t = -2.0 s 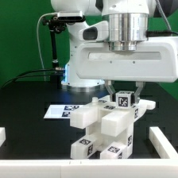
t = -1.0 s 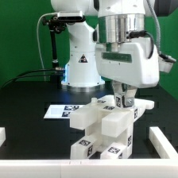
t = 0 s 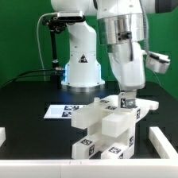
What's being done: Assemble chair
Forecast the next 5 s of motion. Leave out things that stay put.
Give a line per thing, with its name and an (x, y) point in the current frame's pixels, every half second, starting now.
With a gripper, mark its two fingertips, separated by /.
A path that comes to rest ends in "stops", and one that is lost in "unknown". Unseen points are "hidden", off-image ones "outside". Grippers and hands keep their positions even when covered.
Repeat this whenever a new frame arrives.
white tagged cube nut: (127, 101) (127, 101) (127, 101) (127, 101) (127, 101) (128, 101) (128, 102) (128, 102) (129, 102) (129, 102) (131, 102)
white chair assembly: (112, 125) (112, 125) (112, 125) (113, 125) (114, 125) (114, 125) (114, 125) (114, 125) (115, 125) (116, 125) (118, 125)
gripper: (125, 100)/(130, 106) (118, 101)/(141, 105) (113, 102)/(144, 104) (123, 102)/(135, 104) (125, 102)/(134, 104) (126, 102)/(130, 104) (123, 101)/(131, 105) (115, 102)/(141, 105) (117, 104)/(142, 106) (123, 104)/(136, 106) (126, 104)/(135, 107)

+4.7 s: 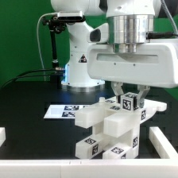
white tagged cube nut: (130, 102) (132, 103) (134, 103) (134, 103) (134, 103) (134, 104) (135, 104) stops
white chair assembly: (117, 125) (119, 125) (121, 125) stops
gripper: (124, 104)/(135, 106) (129, 104)/(135, 107) (122, 102)/(146, 106) (119, 103)/(152, 105) (125, 104)/(145, 104) (128, 103)/(142, 105) (128, 103)/(140, 106) (132, 103)/(138, 106) (126, 101)/(149, 106) (124, 102)/(156, 104) (119, 105)/(152, 104)

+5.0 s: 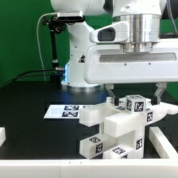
white tagged cube nut: (136, 104) (135, 104) (135, 104) (136, 104) (138, 104) (140, 104) stops
white chair assembly: (122, 125) (122, 125) (123, 125) (124, 125) (125, 125) (126, 125) (127, 125) (127, 125) (128, 125) (128, 125) (131, 125)
gripper: (119, 105)/(152, 104) (128, 105)/(143, 105) (130, 104)/(142, 106) (133, 104)/(141, 106) (138, 104)/(141, 107) (142, 104)/(139, 108) (144, 104)/(142, 108) (138, 102)/(154, 108) (126, 104)/(155, 108) (131, 106)/(149, 109) (135, 106)/(143, 109)

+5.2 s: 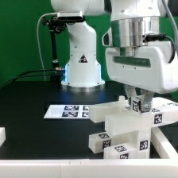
gripper: (135, 106)/(143, 109) (133, 105)/(146, 110) (128, 77)/(149, 77) (128, 80)/(148, 81) (127, 74)/(154, 74) (124, 77)/(156, 75) (116, 81)/(145, 78) (116, 85)/(143, 82) (119, 98)/(144, 98) (116, 107)/(140, 107) (118, 118)/(142, 118)

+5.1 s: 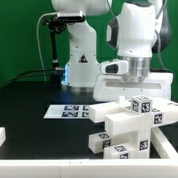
white tagged cube nut: hidden hidden hidden (132, 94) (128, 77) (124, 76) (122, 79) (121, 85) (121, 89) (123, 91) (123, 91)
gripper: (118, 118)/(142, 118) (124, 118)/(136, 118) (125, 118)/(135, 118) (128, 93)/(139, 93) (123, 73)/(135, 72) (119, 76)/(131, 75) (119, 74)/(132, 73) (117, 83)/(130, 83) (118, 87)/(130, 87) (119, 89)/(132, 89) (121, 89)/(133, 89)

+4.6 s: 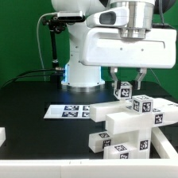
white tagged cube nut: (123, 91) (123, 90) (124, 90) (124, 90) (123, 93) (122, 93) stops
gripper: (120, 89)/(133, 89) (121, 89)/(133, 89) (121, 88)/(134, 89) (121, 88)/(133, 88) (120, 91)/(133, 92) (120, 91)/(132, 92) (112, 91)/(140, 92) (103, 91)/(132, 90) (105, 94)/(134, 92) (113, 93)/(126, 93) (113, 93)/(126, 93)

